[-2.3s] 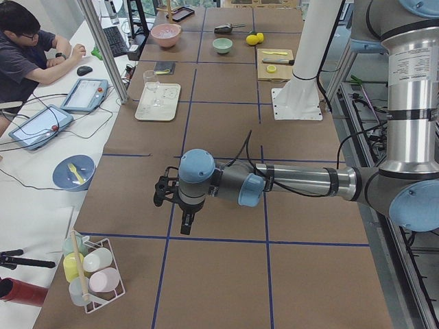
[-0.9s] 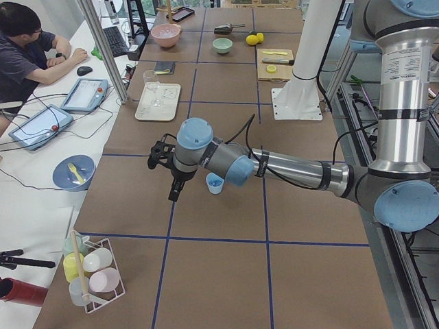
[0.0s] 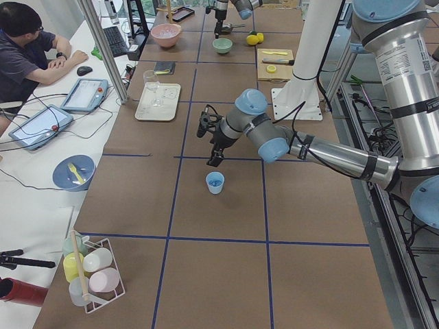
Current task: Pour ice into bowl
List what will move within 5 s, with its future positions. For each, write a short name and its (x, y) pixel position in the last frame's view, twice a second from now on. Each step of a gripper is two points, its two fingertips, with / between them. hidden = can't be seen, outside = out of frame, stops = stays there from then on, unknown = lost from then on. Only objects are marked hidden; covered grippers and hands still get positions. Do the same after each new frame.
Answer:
green bowl: (222, 45) (222, 45) (222, 45) (222, 45) (222, 48) (220, 60) (219, 73) (219, 89) (219, 105) (218, 114) (217, 116)
robot's left gripper: (207, 164)/(211, 145) (213, 164)/(216, 144) (215, 164)/(218, 144) (219, 161)/(221, 142) (220, 162)/(222, 143) (224, 168)/(224, 149) (224, 178)/(224, 159) (231, 182)/(231, 164) (228, 188)/(227, 170) (223, 189)/(223, 171) (220, 191)/(220, 175)
robot's right gripper: (217, 38)/(219, 35) (224, 40)/(226, 36) (225, 44)/(227, 40) (226, 44)/(226, 43) (223, 44)/(223, 43) (218, 50)/(218, 50) (225, 70)/(225, 69) (226, 88)/(226, 88) (222, 103)/(223, 102) (221, 109)/(221, 108) (219, 111)/(221, 108)

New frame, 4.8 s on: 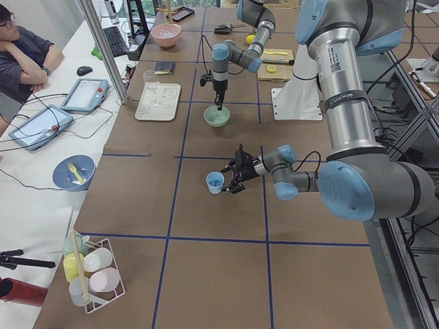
light blue cup: (215, 183) (215, 183) (215, 183) (215, 183) (215, 183) (215, 183) (215, 183) (214, 176) (214, 163) (213, 150) (212, 135)
robot's left gripper: (221, 190)/(221, 173) (218, 192)/(218, 176) (217, 193)/(217, 177) (216, 191)/(216, 176) (216, 192)/(216, 177) (216, 192)/(216, 178) (216, 193)/(216, 179) (214, 190)/(215, 179) (211, 178)/(213, 167) (212, 157)/(216, 148) (211, 141)/(216, 133)
robot's right gripper: (220, 110)/(221, 109) (216, 111)/(220, 104) (214, 105)/(219, 98) (213, 99)/(218, 91) (213, 95)/(218, 88) (214, 91)/(219, 83) (219, 82)/(223, 74) (220, 77)/(223, 69) (221, 73)/(223, 65) stops

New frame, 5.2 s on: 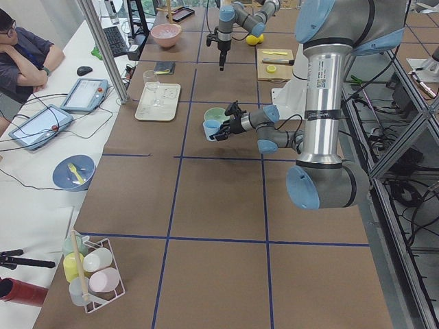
light blue cup: (212, 130) (206, 124) (205, 121) (206, 121) (205, 119) (206, 117) (207, 115) stops
robot's left gripper: (211, 138)/(215, 131) (203, 130)/(206, 124) (202, 127)/(205, 125) (203, 124)/(207, 125) (202, 121)/(206, 126) (202, 117)/(204, 125) (203, 114)/(205, 123) (204, 110)/(206, 121) stops

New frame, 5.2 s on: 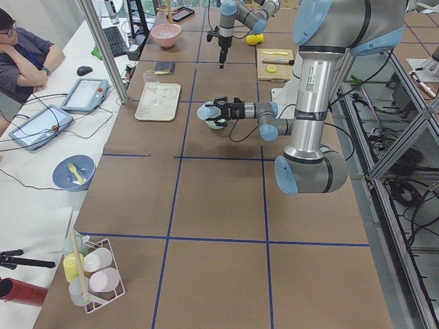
light blue cup: (208, 112) (209, 107) (209, 102) (212, 105) (214, 110) (215, 127) (215, 139) (216, 150) (214, 161) (211, 172) (209, 182)
robot's left gripper: (205, 106)/(206, 119) (205, 102)/(206, 115) (206, 98)/(209, 110) (209, 101)/(215, 110) (210, 111)/(217, 115) (210, 135)/(217, 135) (210, 155)/(217, 151) (214, 161)/(221, 152) (211, 172)/(215, 160) (210, 186)/(213, 174) (209, 191)/(211, 179)

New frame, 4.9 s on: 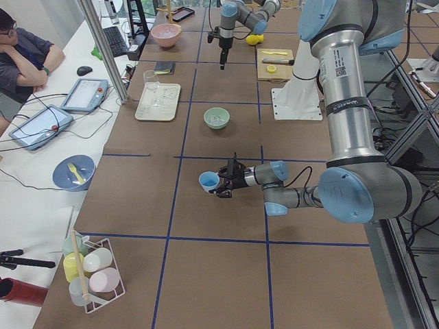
robot's left gripper: (210, 191)/(211, 178) (206, 193)/(208, 180) (206, 194)/(207, 182) (206, 194)/(208, 182) (208, 196)/(210, 179) (210, 198)/(212, 181) (215, 199)/(218, 182) (227, 191)/(230, 174) (237, 182)/(242, 164) (220, 175)/(227, 161) (202, 170)/(211, 156)
robot's right gripper: (223, 69)/(226, 62) (223, 69)/(226, 62) (223, 69)/(226, 62) (223, 69)/(226, 62) (223, 69)/(226, 62) (223, 69)/(226, 62) (223, 69)/(226, 62) (223, 70)/(226, 63) (220, 76)/(223, 68) (216, 85)/(219, 77) (208, 98)/(211, 91)

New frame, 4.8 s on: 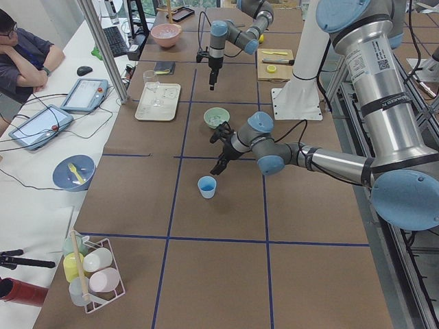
green bowl: (217, 118) hidden hidden hidden (217, 115) (217, 93) (217, 70) (216, 47) (219, 43) (222, 40) (224, 42)
robot's left gripper: (210, 173)/(218, 159) (194, 169)/(205, 156) (181, 167)/(193, 154) (172, 165)/(184, 151) (166, 169)/(179, 156) (160, 185)/(174, 171) (162, 205)/(176, 187) (171, 217)/(183, 196) stops
robot's right gripper: (212, 92)/(214, 84) (208, 105)/(211, 97) (215, 116)/(217, 107) (217, 116)/(218, 111) (219, 111)/(219, 111) (222, 92)/(222, 91) (218, 61)/(218, 61) (217, 41)/(217, 41) (223, 36)/(223, 36) stops

